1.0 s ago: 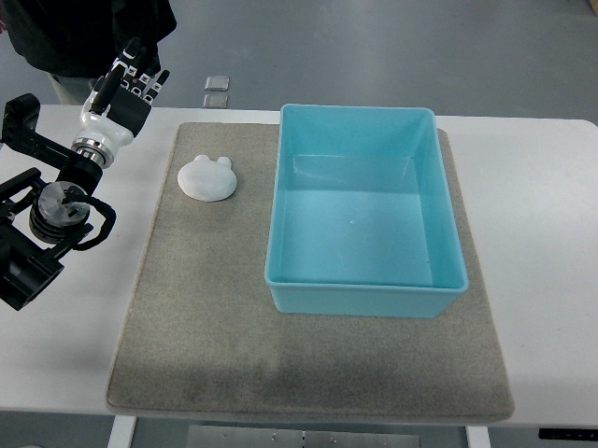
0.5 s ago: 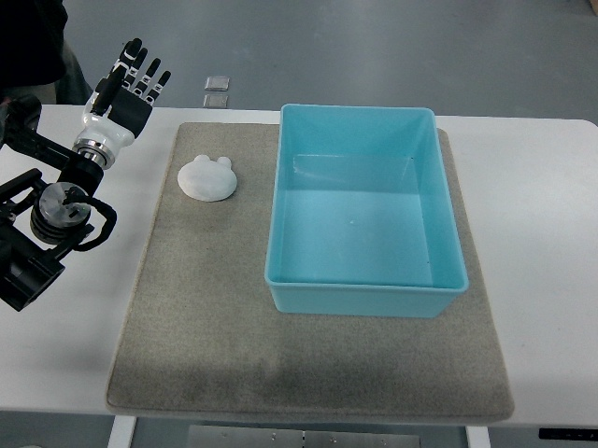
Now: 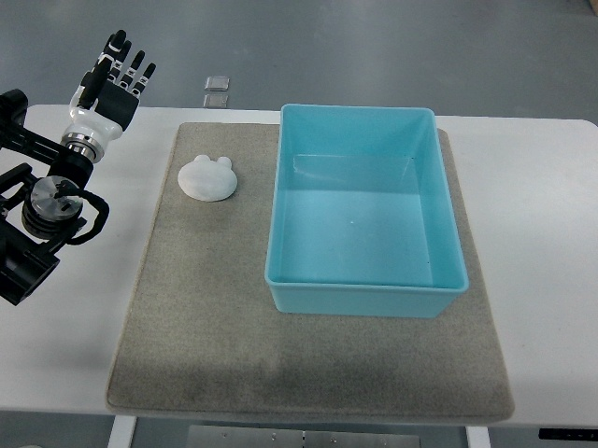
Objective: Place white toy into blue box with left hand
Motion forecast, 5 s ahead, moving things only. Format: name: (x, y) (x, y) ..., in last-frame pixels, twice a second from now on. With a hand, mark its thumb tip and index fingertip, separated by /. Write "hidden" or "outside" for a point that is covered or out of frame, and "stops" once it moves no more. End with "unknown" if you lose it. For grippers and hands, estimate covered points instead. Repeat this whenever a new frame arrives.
white plush toy: (207, 179) (207, 179) (207, 179) (207, 179) (207, 179) (207, 179) (207, 179) (207, 179) (207, 179) (207, 178) (203, 167)
black and white robot hand: (121, 33)/(114, 35) (121, 31)/(108, 28) (130, 43)/(115, 34) (158, 73)/(142, 40) (176, 113)/(173, 61) (189, 159)/(207, 93) (188, 190)/(216, 119) (196, 202)/(224, 135) (199, 205)/(226, 151) (200, 201)/(225, 156) (202, 179)/(215, 150)

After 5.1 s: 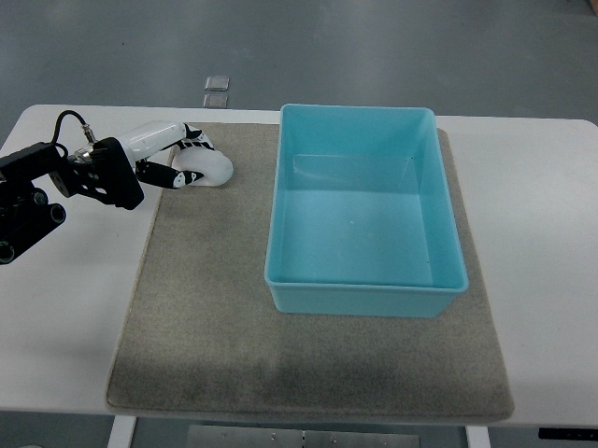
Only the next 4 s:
white plush toy: (203, 165) (258, 86) (314, 147) (367, 207) (352, 231) stops
black and white robot hand: (202, 175)/(213, 149) (256, 97)/(266, 63) (305, 163)/(329, 119) (351, 224)/(389, 168) (345, 184)/(365, 86) (290, 71)/(263, 0) (196, 19)/(157, 1) (157, 18)/(135, 11) (157, 27)/(142, 27)

